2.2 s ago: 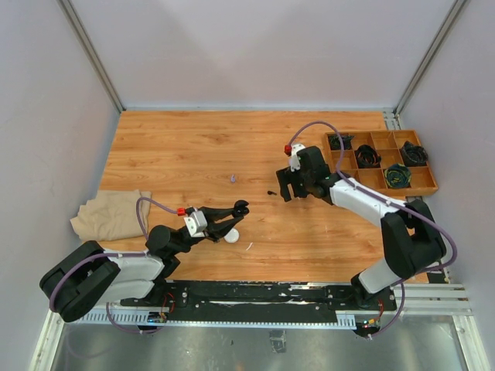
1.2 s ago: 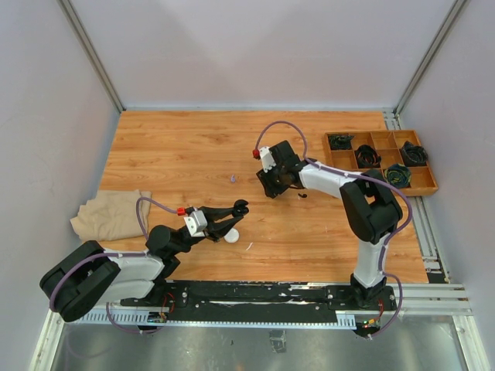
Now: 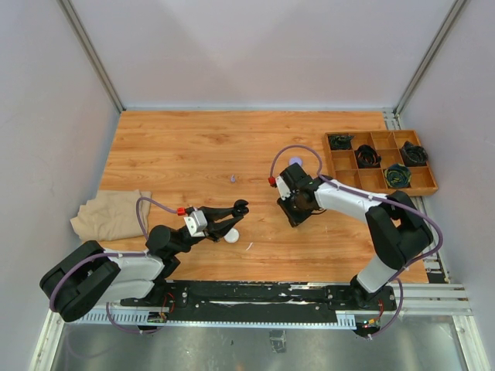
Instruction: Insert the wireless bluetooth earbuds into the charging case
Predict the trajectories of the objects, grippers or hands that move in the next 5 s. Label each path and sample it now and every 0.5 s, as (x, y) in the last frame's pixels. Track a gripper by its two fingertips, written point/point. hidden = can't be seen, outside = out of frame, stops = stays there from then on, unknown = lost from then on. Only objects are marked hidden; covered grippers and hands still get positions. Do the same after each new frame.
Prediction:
black charging case: (241, 208) (241, 208) (241, 208) (241, 208) (240, 205) (243, 201) (242, 197) (239, 195) stops
robot's left gripper: (240, 209)/(243, 215) (240, 209)/(243, 215) (240, 209)/(243, 215) (240, 209)/(243, 215) (239, 207)/(242, 213) (242, 202)/(245, 209) (242, 197)/(246, 203) (240, 195)/(243, 202) stops
robot's right gripper: (292, 225)/(295, 223) (287, 220)/(293, 215) (288, 223)/(293, 219) (290, 220)/(292, 218) (285, 195)/(288, 193) (271, 178)/(274, 175) (253, 189)/(255, 185) (239, 193)/(241, 189) (236, 195)/(238, 191) stops

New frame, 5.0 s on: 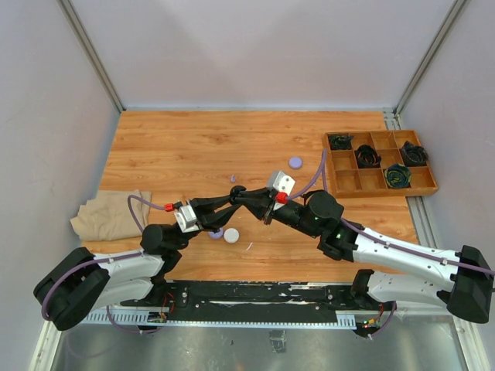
robot's left gripper: (238, 195)/(241, 202) (237, 194)/(240, 201) (236, 196)/(240, 202) (238, 199)/(241, 206) (239, 201)/(242, 208) (240, 202)/(243, 209) (240, 201)/(243, 208) (233, 200)/(237, 206) (228, 198)/(233, 205) stops
robot's right gripper: (236, 198)/(238, 194) (235, 200)/(237, 196) (235, 210)/(241, 197) (243, 218)/(249, 200) (241, 225)/(245, 207) (237, 227)/(239, 209) (235, 227)/(238, 208) (257, 220)/(264, 201) (282, 206)/(295, 194) (291, 202)/(302, 196) (290, 194)/(300, 189)

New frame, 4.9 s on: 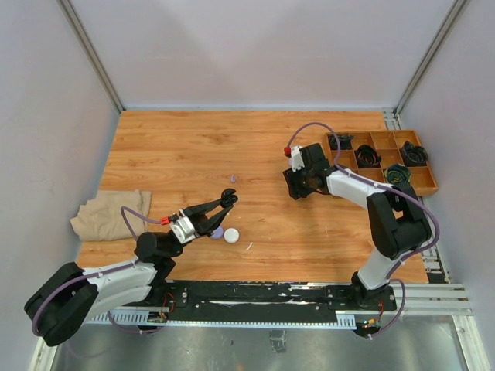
robot's right gripper: (290, 194)/(300, 189) (289, 198)/(298, 193) (293, 207)/(302, 202) (298, 194)/(308, 190) (301, 199)/(308, 195) (301, 198)/(308, 195) (302, 196)/(306, 194) (302, 196)/(307, 194) (303, 198)/(307, 196) (304, 198)/(307, 197) (293, 178)/(296, 176)

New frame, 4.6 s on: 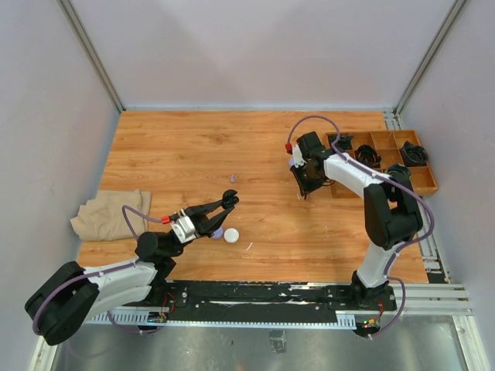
black earbud: (305, 196) hidden hidden (256, 187) hidden hidden hidden hidden hidden hidden hidden
robot's right gripper: (302, 194)/(305, 193) (288, 177)/(291, 174) (278, 172)/(281, 169) (258, 185)/(260, 180) (243, 197)/(245, 192) (236, 201)/(238, 196) (234, 203)/(235, 198) (234, 204)/(235, 199) (235, 206)/(237, 200) (236, 212)/(242, 194) (238, 211)/(247, 187)

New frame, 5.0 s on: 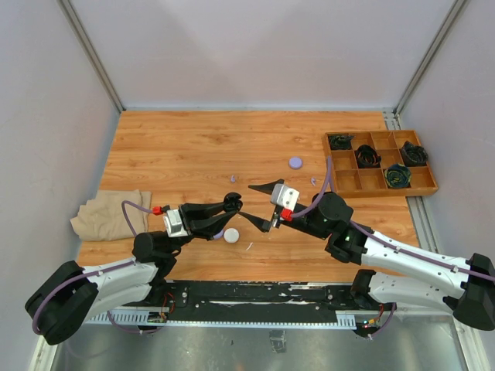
black charging case: (233, 202) (233, 202) (235, 206) (245, 207) (254, 206) (254, 204) (256, 204) (258, 211) (250, 228) (246, 232) (245, 233)
robot's left gripper: (233, 203)/(236, 210) (234, 203)/(236, 210) (235, 207)/(238, 214) (244, 208)/(246, 216) (255, 207)/(257, 215) (255, 201)/(257, 208) (254, 201)/(256, 208) (257, 210)/(260, 214) (248, 229)/(253, 231) (244, 234)/(251, 235) (234, 229)/(248, 231)
robot's right gripper: (238, 211)/(247, 187) (241, 207)/(252, 184) (248, 210)/(259, 185) (252, 223)/(257, 190) (252, 231)/(253, 199) (253, 228)/(256, 196) (257, 221)/(265, 189) (266, 214)/(282, 188) (277, 212)/(297, 191) stops

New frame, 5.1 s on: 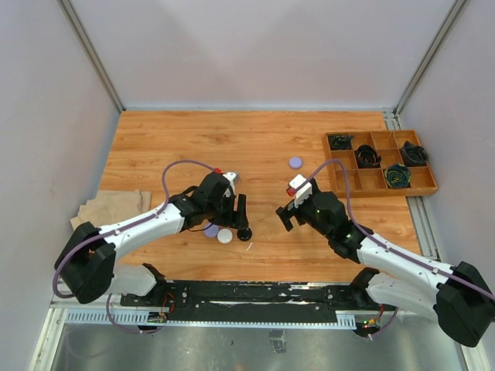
purple charging case: (295, 162) (295, 162) (295, 162) (295, 162) hidden hidden hidden hidden (265, 195) stops
robot's left gripper: (230, 221)/(248, 224) (210, 189)/(236, 194) (194, 179)/(221, 186) (188, 177)/(214, 183) (189, 177)/(215, 183) (193, 176)/(217, 182) (204, 175)/(225, 179) (223, 182)/(239, 184) (247, 185)/(258, 190) (256, 190)/(263, 193) (261, 193)/(264, 195)
robot's right gripper: (278, 210)/(298, 191) (287, 186)/(310, 172) (291, 173)/(310, 161) (289, 166)/(304, 152) (290, 170)/(299, 161) (291, 179)/(298, 172) (285, 186)/(293, 178) (269, 193)/(278, 182) (261, 199)/(269, 187) (257, 199)/(266, 187) (256, 201)/(267, 186)

